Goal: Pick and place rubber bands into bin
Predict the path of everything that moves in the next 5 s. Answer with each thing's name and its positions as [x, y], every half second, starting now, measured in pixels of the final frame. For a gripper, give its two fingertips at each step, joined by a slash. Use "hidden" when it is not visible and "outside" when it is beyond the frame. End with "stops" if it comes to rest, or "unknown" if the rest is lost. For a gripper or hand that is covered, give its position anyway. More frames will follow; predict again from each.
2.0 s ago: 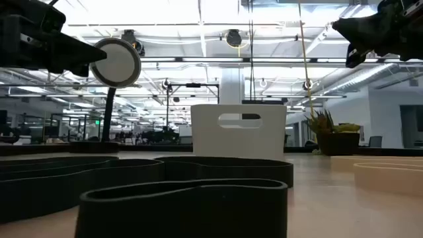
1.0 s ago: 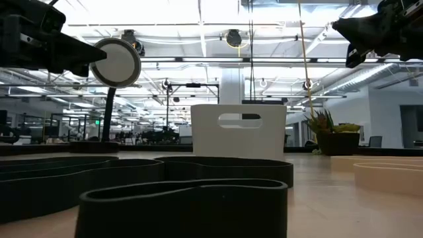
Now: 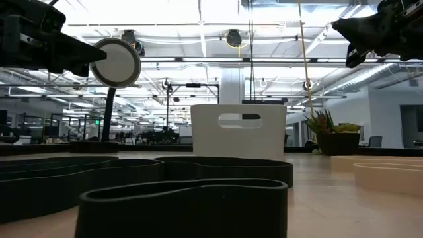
black rubber band: [53, 167] [53, 167] [53, 167] [53, 167] [53, 167] [53, 167] [53, 167] [53, 167] [54, 167] [55, 167] [94, 131]
robot's left gripper: [106, 55]/[104, 54] [106, 55]/[104, 54] [106, 55]/[104, 54] [106, 55]/[104, 54] [106, 53]/[104, 52] [107, 47]/[105, 44] [100, 81]/[100, 81] [112, 73]/[111, 72] [100, 154]/[81, 156] [102, 178]/[82, 186] [106, 157]/[105, 157]
robot's right gripper: [335, 34]/[335, 34] [335, 34]/[335, 34] [335, 34]/[335, 34] [335, 34]/[335, 34] [335, 34]/[335, 34] [335, 34]/[335, 34] [328, 41]/[328, 41] stops

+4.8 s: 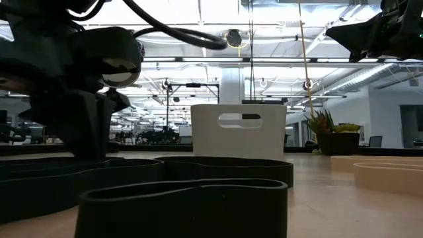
black rubber band: [58, 167] [147, 76] [211, 68] [235, 103] hidden hidden hidden hidden hidden hidden hidden
robot's left gripper: [95, 181]/[93, 182] [166, 51]/[166, 51] [219, 32]/[219, 32] [238, 85]/[238, 85] [232, 63]/[235, 68] [194, 16]/[191, 16] outside [150, 36]/[149, 36] [143, 55]/[143, 55] [164, 85]/[164, 85] [185, 136]/[183, 134]

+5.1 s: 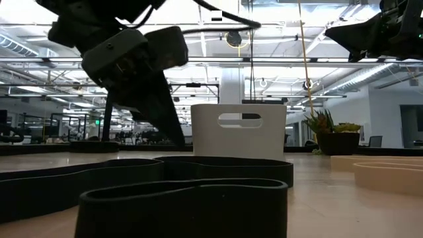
black rubber band: [223, 172] [223, 172] [221, 172] [172, 127] [152, 90] [205, 64] [230, 108] hidden hidden hidden hidden
robot's left gripper: [185, 143]/[182, 140] [188, 171]/[183, 175] [183, 169]/[182, 169] [162, 47]/[161, 47] [155, 62]/[155, 62] [210, 31]/[210, 31] [236, 95]/[236, 95] [236, 92]/[239, 92] [209, 51]/[211, 48] outside [161, 4]/[161, 4]

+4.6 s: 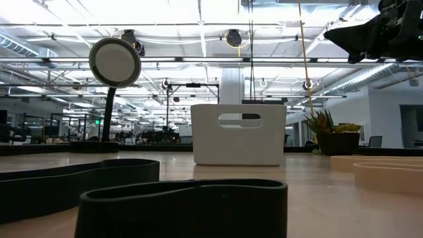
tan rubber band: [381, 165] [381, 165] [381, 165] [381, 165] [381, 165] [381, 165] [371, 153] [346, 121] [321, 90] [306, 44] [261, 68]
robot's left gripper: outside [160, 16]/[160, 16] outside [111, 33]/[111, 33] [111, 33]/[111, 33] [112, 39]/[111, 38] stops
robot's right gripper: [327, 44]/[326, 44] [327, 43]/[326, 43] [326, 44]/[326, 44] [328, 42]/[328, 42] [323, 51]/[317, 55] [334, 103]/[320, 105] [369, 146]/[349, 144] [371, 176]/[361, 172] [334, 110]/[334, 110] outside [236, 36]/[236, 36]

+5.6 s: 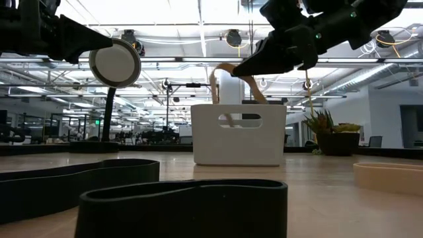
tan rubber band: [395, 179] [395, 179] [395, 179] [395, 179] [395, 179] [395, 179] [395, 172] [394, 160] [393, 149] [313, 82] [336, 96]
robot's left gripper: [112, 41]/[111, 40] [112, 42]/[111, 41] [112, 44]/[111, 43] [112, 44]/[111, 43] [112, 44]/[112, 44] [112, 44]/[112, 44] [112, 47]/[111, 46] [112, 47]/[111, 47] stops
robot's right gripper: [230, 70]/[229, 70] [232, 64]/[233, 64] [297, 1]/[296, 2] [326, 68]/[326, 68] [338, 93]/[338, 93] [360, 98]/[354, 100] [386, 122]/[340, 124] [377, 197]/[339, 186] [345, 143]/[344, 143] [305, 36]/[305, 36] [329, 73]/[329, 73]

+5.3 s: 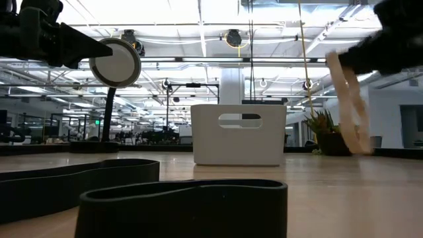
tan rubber band: [350, 104] [322, 25] [257, 63] [245, 98] [241, 106] hidden hidden hidden hidden hidden hidden
robot's left gripper: [112, 50]/[111, 49] [112, 50]/[111, 49] [112, 50]/[111, 49] [112, 50]/[111, 49] [112, 50]/[111, 49] [112, 50]/[111, 49] [112, 55]/[111, 54] [112, 55]/[111, 54] [111, 57]/[110, 56] [116, 48]/[114, 45] [156, 107]/[149, 107]
robot's right gripper: [325, 55]/[325, 55] outside [234, 37]/[234, 37] [227, 60]/[228, 61] [229, 68]/[231, 73] [236, 63]/[237, 66] [237, 30]/[237, 30] [296, 30]/[296, 31] [306, 53]/[306, 53] stops

